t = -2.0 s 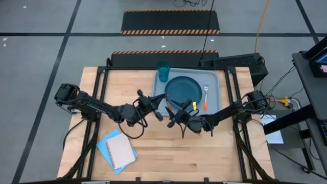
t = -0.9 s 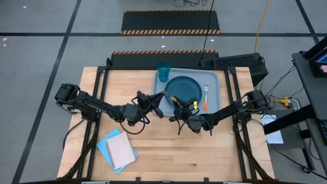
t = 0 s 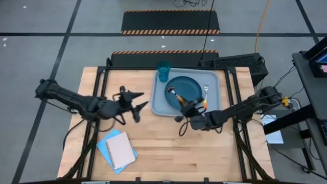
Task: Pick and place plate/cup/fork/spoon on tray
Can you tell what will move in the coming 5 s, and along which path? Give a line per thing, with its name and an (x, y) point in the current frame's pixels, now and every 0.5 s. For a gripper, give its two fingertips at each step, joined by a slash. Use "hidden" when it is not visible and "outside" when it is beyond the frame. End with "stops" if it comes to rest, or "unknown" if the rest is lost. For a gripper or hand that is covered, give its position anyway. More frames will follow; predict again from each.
spoon with orange handle: (177, 96) (195, 94) (207, 95) (213, 93) (214, 93) (213, 92) (213, 93) stops
robot's left gripper: (145, 94)/(150, 102) (134, 89)/(138, 97) (135, 89)/(139, 97) (135, 89)/(139, 97) (135, 89)/(140, 97) (135, 89)/(140, 97) (135, 89)/(140, 98) (135, 90)/(140, 99) (136, 90)/(140, 99) (136, 91)/(140, 100) (140, 98)/(143, 107)
robot's right gripper: (178, 98)/(180, 97) (197, 102)/(198, 100) (207, 104)/(209, 104) (210, 102)/(212, 102) (212, 100)/(214, 101) (212, 101)/(213, 101) (211, 100)/(213, 100) (209, 99)/(213, 100) (208, 97)/(212, 97) (194, 97)/(197, 94) (193, 103)/(194, 101)

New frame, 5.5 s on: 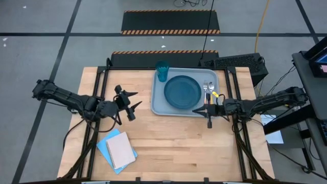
robot's left gripper: (138, 93)/(142, 101) (136, 91)/(140, 99) (137, 91)/(141, 99) (137, 91)/(141, 99) (137, 91)/(141, 99) (137, 91)/(141, 99) (139, 93)/(142, 101) (135, 96)/(135, 98) (136, 104)/(136, 104) (136, 113)/(136, 113) (134, 114)/(134, 114)
robot's right gripper: (192, 110)/(192, 110) (197, 113)/(197, 113) (200, 114)/(200, 114) (203, 111)/(203, 111) (203, 112)/(203, 112) stops

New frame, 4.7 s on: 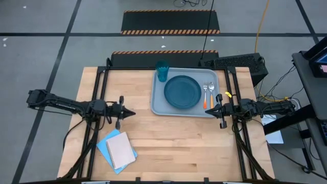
robot's left gripper: (136, 114)/(136, 114) (133, 114)/(133, 114) (130, 113)/(130, 113) stops

